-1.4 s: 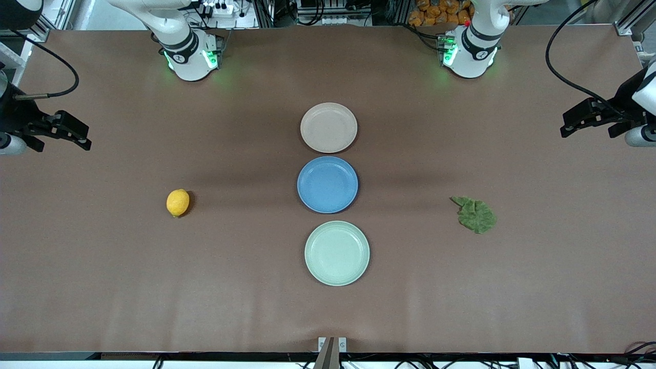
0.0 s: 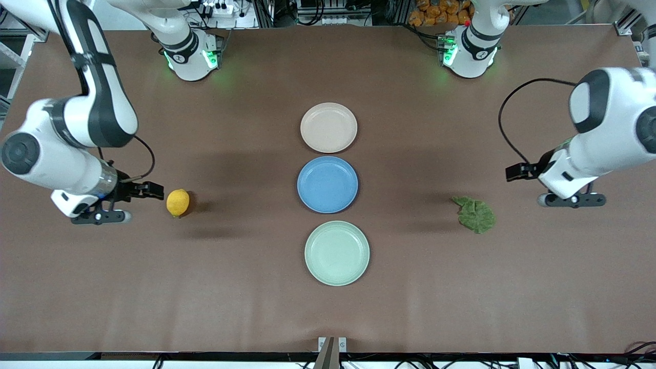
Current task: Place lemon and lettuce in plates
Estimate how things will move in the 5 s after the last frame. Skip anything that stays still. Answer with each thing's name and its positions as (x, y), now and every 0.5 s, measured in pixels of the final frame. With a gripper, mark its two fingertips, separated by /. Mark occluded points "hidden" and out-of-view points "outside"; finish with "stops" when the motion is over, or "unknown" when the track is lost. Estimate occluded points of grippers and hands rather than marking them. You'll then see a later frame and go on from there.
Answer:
yellow lemon: (178, 203) (178, 203) (178, 203) (178, 203) (183, 200) (209, 193) (259, 170) (294, 146) (315, 130) (323, 128) (322, 130)
green lettuce leaf: (475, 214) (475, 214) (475, 214) (475, 214) (466, 221) (442, 230) (401, 243) (372, 253) (353, 255) (342, 254) (338, 253)
robot's left gripper: (507, 182)/(540, 182) (478, 198)/(506, 198) (465, 208)/(491, 209) (461, 209)/(484, 209) (468, 214)/(470, 214) (435, 222)/(436, 222) (403, 231)/(404, 231) (366, 246)/(367, 246) (348, 250)/(349, 250) (337, 244)/(338, 244) (332, 249)/(350, 251)
robot's right gripper: (131, 199)/(161, 197) (148, 201)/(176, 200) (164, 199)/(188, 200) (168, 198)/(189, 199) (170, 198)/(187, 199) (198, 189)/(216, 191) (257, 162)/(276, 161) (292, 136)/(310, 136) (312, 116)/(330, 116) (315, 122)/(332, 123) (313, 124)/(332, 125)

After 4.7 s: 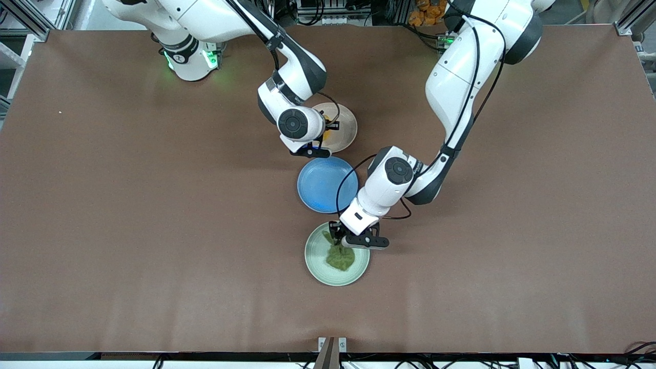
robot's left gripper: (333, 243)/(340, 244) (334, 254)/(362, 256) (375, 263)/(406, 262) (443, 248)/(476, 242) (486, 215)/(524, 210) (526, 177)/(566, 170) (545, 157)/(586, 152) (549, 155)/(590, 150) (555, 156)/(596, 152) stops
robot's right gripper: (314, 124)/(331, 125) (311, 124)/(335, 126) (289, 122)/(318, 123) (202, 151)/(234, 147) (106, 164)/(145, 164) (77, 148)/(119, 148) (71, 152)/(113, 152) (72, 152)/(114, 152) (70, 152)/(112, 151) (63, 150)/(107, 147) (60, 151)/(105, 145)

